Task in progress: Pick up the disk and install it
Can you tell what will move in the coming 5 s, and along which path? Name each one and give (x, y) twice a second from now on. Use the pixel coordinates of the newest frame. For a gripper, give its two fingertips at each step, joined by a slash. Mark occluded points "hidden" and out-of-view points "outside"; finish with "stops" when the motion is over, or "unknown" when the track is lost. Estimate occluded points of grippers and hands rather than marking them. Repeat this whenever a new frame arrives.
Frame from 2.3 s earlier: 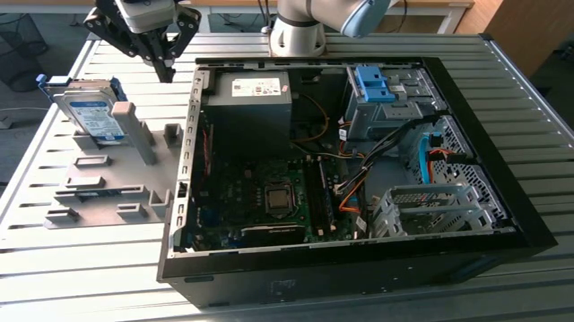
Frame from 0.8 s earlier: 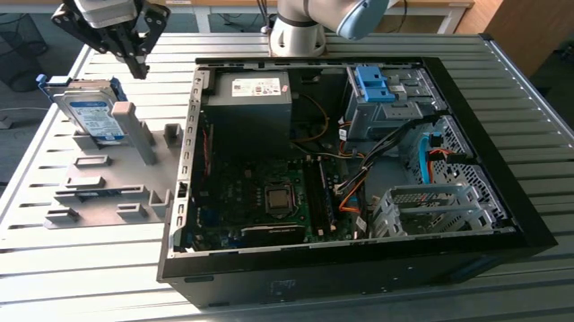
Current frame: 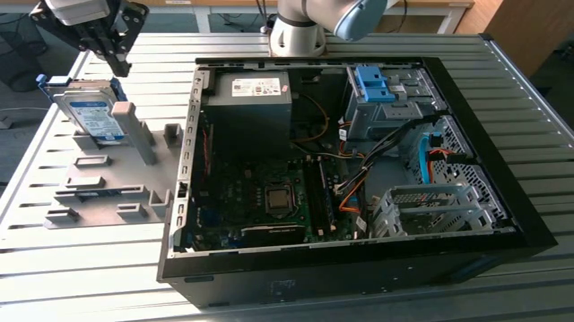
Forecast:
gripper: (132, 78)/(132, 78) (122, 76)/(122, 76) (116, 76)/(116, 76) (113, 76)/(113, 76) (113, 76)/(113, 76) (113, 76)/(113, 76) (112, 76)/(111, 76) (103, 76)/(102, 76) (87, 77)/(87, 77) (73, 79)/(73, 78) (61, 77)/(61, 77)

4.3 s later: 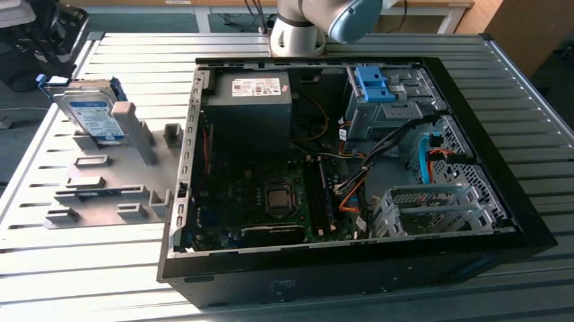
gripper: (78, 78)/(78, 78) (65, 78)/(64, 78) (61, 75)/(61, 75) stops

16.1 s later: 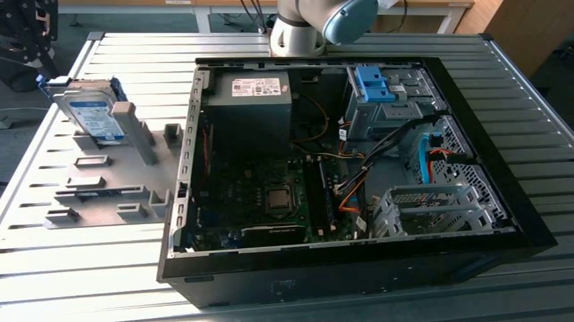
gripper: (58, 81)/(58, 81) (60, 81)/(60, 81) (58, 75)/(50, 83) (63, 72)/(47, 87) (64, 75)/(50, 90) (66, 75)/(54, 90) (67, 77)/(55, 93) (68, 80)/(57, 95) (69, 83)/(58, 98) (72, 87)/(61, 102) (73, 90)/(63, 105)

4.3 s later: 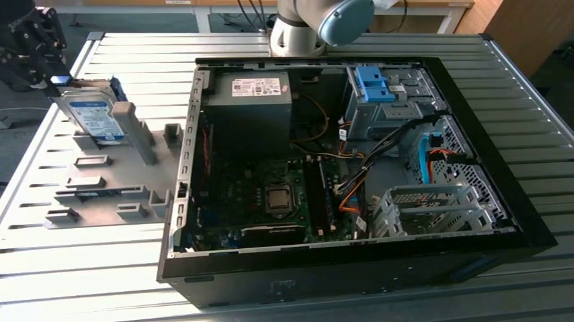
gripper: (71, 85)/(60, 101) (73, 89)/(63, 105) (74, 90)/(63, 105) (73, 92)/(65, 104) (74, 93)/(66, 106) (76, 93)/(66, 108) stops

